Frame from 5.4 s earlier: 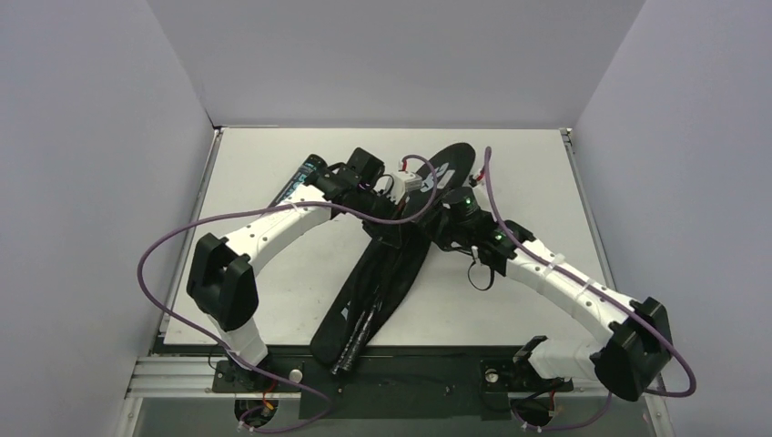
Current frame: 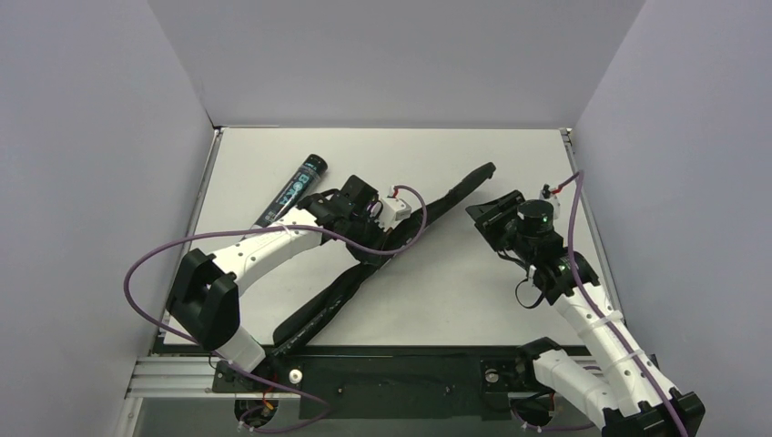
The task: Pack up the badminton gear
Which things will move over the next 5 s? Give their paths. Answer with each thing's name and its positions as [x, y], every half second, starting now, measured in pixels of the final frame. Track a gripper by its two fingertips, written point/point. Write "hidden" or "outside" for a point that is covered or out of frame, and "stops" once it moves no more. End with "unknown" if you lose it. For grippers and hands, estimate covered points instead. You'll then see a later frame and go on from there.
left gripper: [373, 258]/[380, 254] [375, 257]/[382, 252] [377, 256]/[384, 251] [378, 254]/[386, 250] [380, 253]/[388, 249] [382, 252]/[390, 248] [384, 250]/[391, 247] [386, 249]/[393, 246] [388, 248]/[395, 245] stops
right gripper: [467, 209]/[475, 225] [464, 208]/[471, 223] [461, 208]/[468, 222] [458, 207]/[464, 220] [456, 207]/[460, 219] [453, 206]/[456, 218] [450, 205]/[452, 216] [447, 205]/[449, 215] [444, 204]/[445, 214] [442, 204]/[441, 212] [439, 203]/[437, 211]

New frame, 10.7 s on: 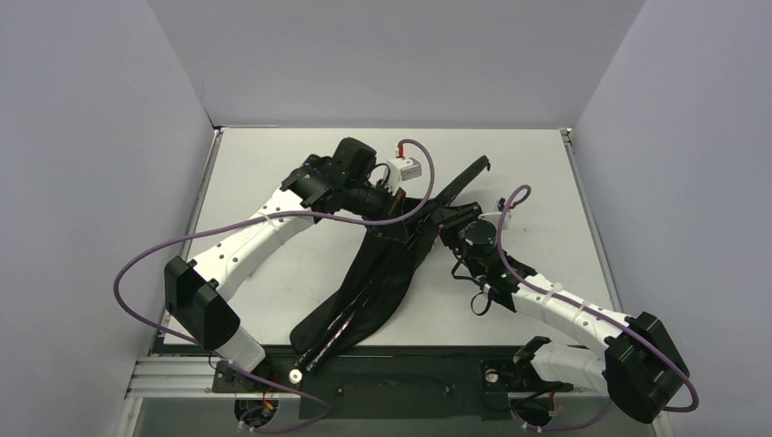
left gripper: [394, 239]/[402, 235] [395, 237]/[402, 234] [395, 235]/[402, 232] [395, 234]/[402, 230] [395, 232]/[402, 228] [396, 230]/[402, 226] [396, 228]/[402, 225] [396, 226]/[402, 223] stops

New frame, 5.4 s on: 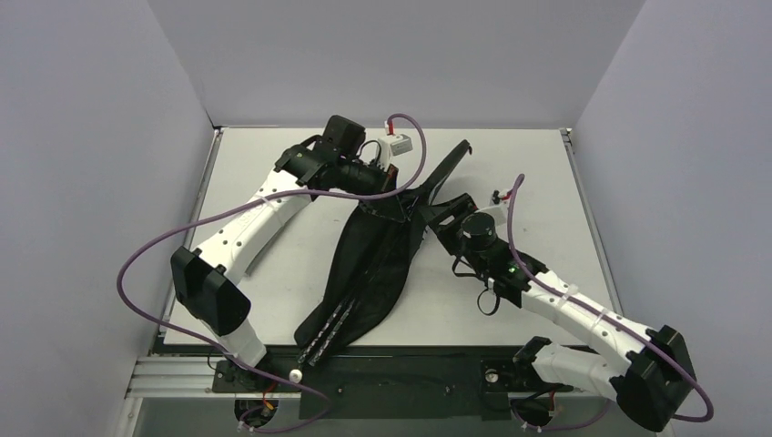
black racket bag: [380, 254] [381, 254] [383, 255] [384, 256] [385, 257] [387, 257] [388, 258] [389, 259] stops
black badminton racket: [384, 251] [385, 252] [387, 253] [388, 254] [390, 255] [391, 256] [393, 257] [395, 258] stops
black badminton racket: [388, 255] [390, 256] [392, 257] [393, 258] [395, 259] [396, 260] [398, 261] [399, 262] stops
right gripper: [422, 208]/[422, 215] [424, 208]/[424, 215] [426, 208]/[426, 215] [429, 208]/[428, 215] [431, 208]/[430, 215] [433, 208]/[432, 215] [435, 208]/[434, 215] [437, 208]/[436, 215] [439, 209]/[438, 215] stops

